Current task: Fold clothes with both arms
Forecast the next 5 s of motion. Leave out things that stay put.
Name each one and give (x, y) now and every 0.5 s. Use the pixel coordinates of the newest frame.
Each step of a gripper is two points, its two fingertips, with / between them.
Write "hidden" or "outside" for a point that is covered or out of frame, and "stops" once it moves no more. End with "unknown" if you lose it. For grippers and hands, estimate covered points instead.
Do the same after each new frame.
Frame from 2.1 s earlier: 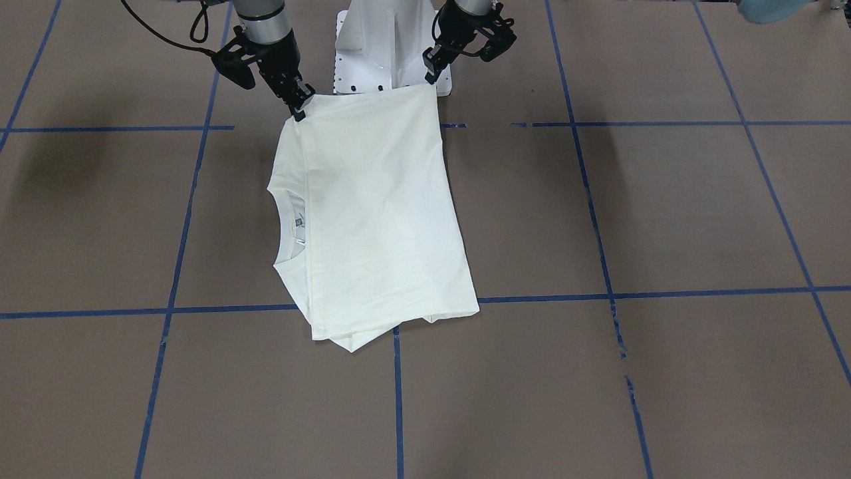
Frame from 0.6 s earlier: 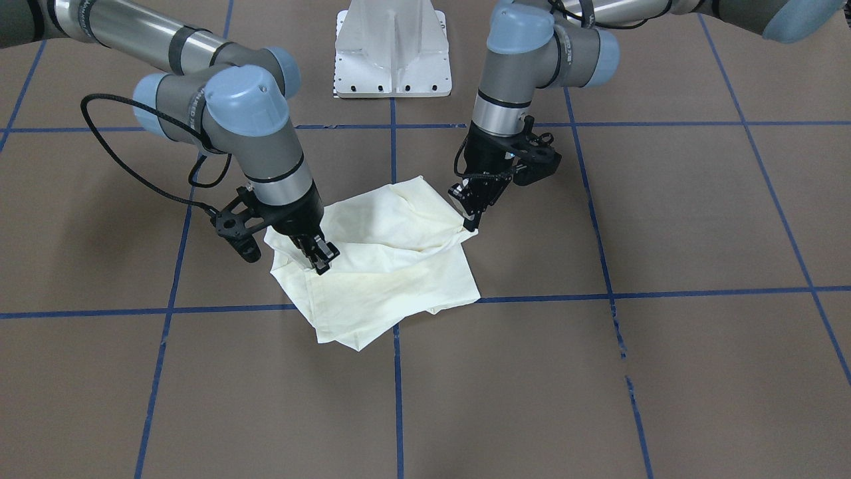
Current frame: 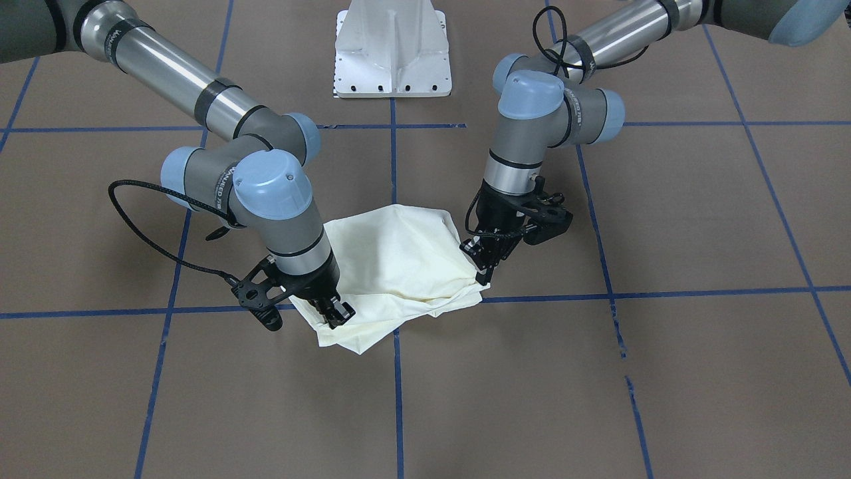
robot's left gripper: (482, 282)/(482, 282) (482, 285)/(481, 286) (478, 234)/(474, 235) (452, 215)/(451, 216) (448, 216)/(440, 217) (441, 230)/(441, 230) (436, 233)/(436, 233) (450, 240)/(449, 240) (446, 247)/(446, 247) (436, 237)/(436, 237) (421, 204)/(421, 204)

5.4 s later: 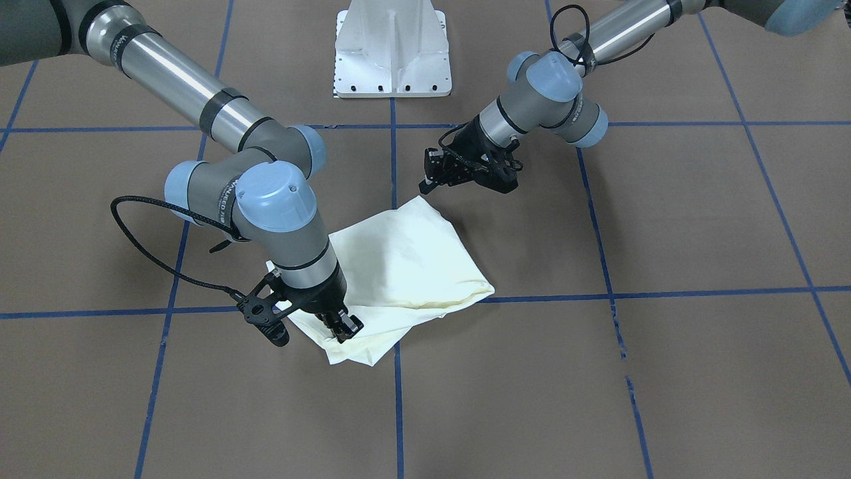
robot's left gripper: (421, 191)/(421, 191) (426, 181)/(426, 181) (448, 227)/(446, 227) (458, 238)/(445, 239) (457, 239)/(445, 241) (446, 244)/(445, 244) (441, 244)/(441, 245) (441, 238)/(435, 239) (437, 234)/(429, 235) (404, 226)/(404, 226) (400, 227)/(400, 227)
robot's right gripper: (344, 339)/(343, 338) (343, 339)/(342, 338) (343, 339)/(342, 338) (342, 339)/(341, 338) (341, 339)/(340, 338) (336, 341)/(335, 340) (326, 347)/(325, 346) (321, 356)/(312, 348) (350, 351)/(315, 324) (346, 351)/(315, 327) (328, 356)/(297, 330)

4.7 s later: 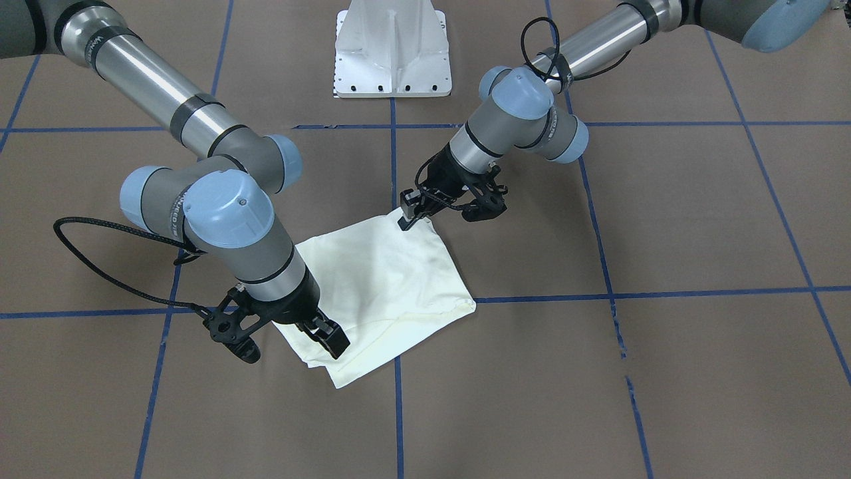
robot's left gripper: (401, 227)/(401, 227) (400, 224)/(400, 224) (410, 212)/(409, 212) (439, 182)/(439, 182) (532, 182)/(532, 182) (684, 204)/(677, 202) outside/(809, 200) outside/(841, 184) outside/(833, 180) outside/(845, 190) outside
robot's right gripper: (339, 353)/(308, 328) (324, 357)/(292, 332) (318, 360)/(286, 334) (280, 358)/(247, 332) (172, 318)/(134, 300) (64, 257)/(13, 259) (14, 217)/outside outside outside outside outside

